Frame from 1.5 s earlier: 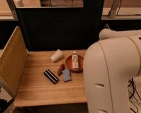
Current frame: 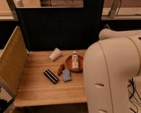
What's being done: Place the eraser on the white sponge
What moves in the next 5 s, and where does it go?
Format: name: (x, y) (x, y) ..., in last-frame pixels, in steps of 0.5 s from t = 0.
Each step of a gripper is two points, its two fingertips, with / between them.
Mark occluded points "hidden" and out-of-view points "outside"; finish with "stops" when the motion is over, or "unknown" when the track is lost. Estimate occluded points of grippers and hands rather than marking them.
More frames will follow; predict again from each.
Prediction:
robot gripper with yellow fingers: (89, 58)/(98, 57) (86, 57)/(95, 56) (79, 59)/(88, 57) (68, 65)/(77, 62) (58, 75)/(67, 71) (55, 78)/(63, 73) (57, 79)/(64, 74) (55, 79)/(63, 74) (51, 79)/(58, 73) (48, 79)/(56, 73) (47, 79)/(55, 73)

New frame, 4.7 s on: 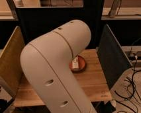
robot gripper with yellow fingers: (47, 78)/(55, 73) (47, 79)/(55, 73) (47, 80)/(55, 74) (48, 79)/(54, 74) (49, 78)/(54, 74) (50, 77)/(55, 73) (53, 75)/(57, 71) (58, 75)/(63, 71) (63, 76)/(67, 72) (64, 77)/(69, 72) (63, 77)/(70, 71)

